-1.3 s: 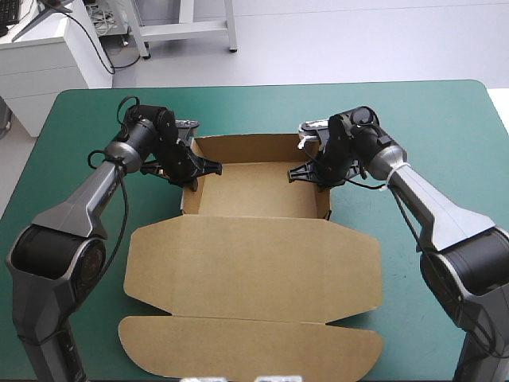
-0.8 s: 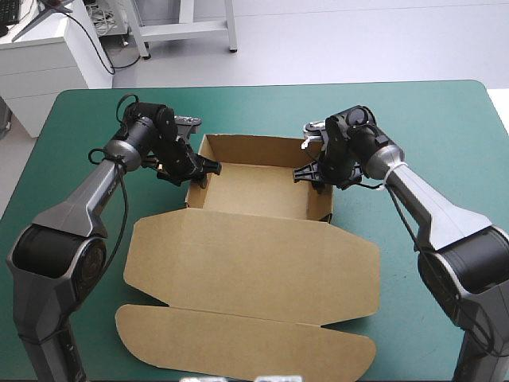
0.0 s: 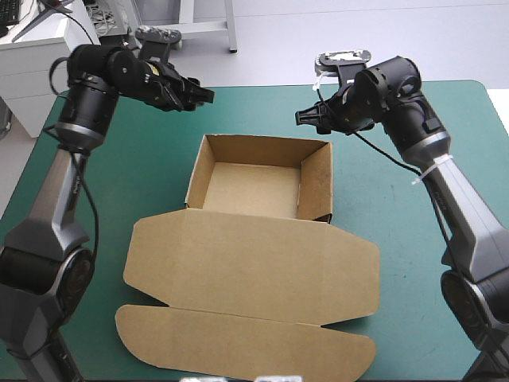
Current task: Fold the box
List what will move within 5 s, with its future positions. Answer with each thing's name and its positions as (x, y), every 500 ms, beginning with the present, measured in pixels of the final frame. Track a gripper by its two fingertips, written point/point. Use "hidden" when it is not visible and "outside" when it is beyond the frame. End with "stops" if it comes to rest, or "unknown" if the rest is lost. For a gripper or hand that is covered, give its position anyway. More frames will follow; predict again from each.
brown cardboard box with open lid: (250, 261) (250, 261) (250, 261) (251, 261) (255, 260) (330, 226) (445, 217) (447, 222) (442, 228) stops
left gripper: (166, 111)/(191, 111) (80, 106)/(117, 107) (64, 193)/(104, 195) (74, 270)/(113, 273) (85, 322)/(122, 326) stops
right gripper: (322, 134)/(348, 132) (324, 147)/(351, 148) (317, 178)/(342, 180) (318, 190)/(335, 191) (327, 191)/(332, 190) (371, 162)/(376, 162) outside outside outside (486, 218)/(502, 219) (447, 290)/(484, 288)

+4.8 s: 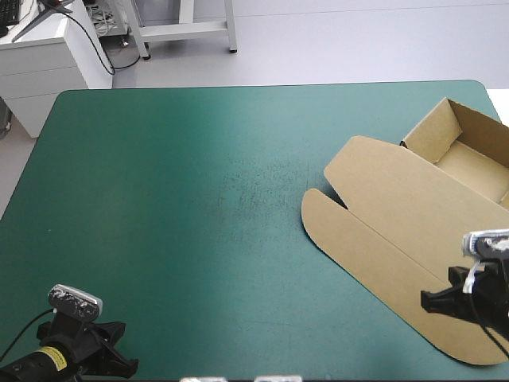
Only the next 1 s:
right gripper: (453, 271)/(489, 271) (437, 319)/(476, 317) (426, 328)/(465, 326)

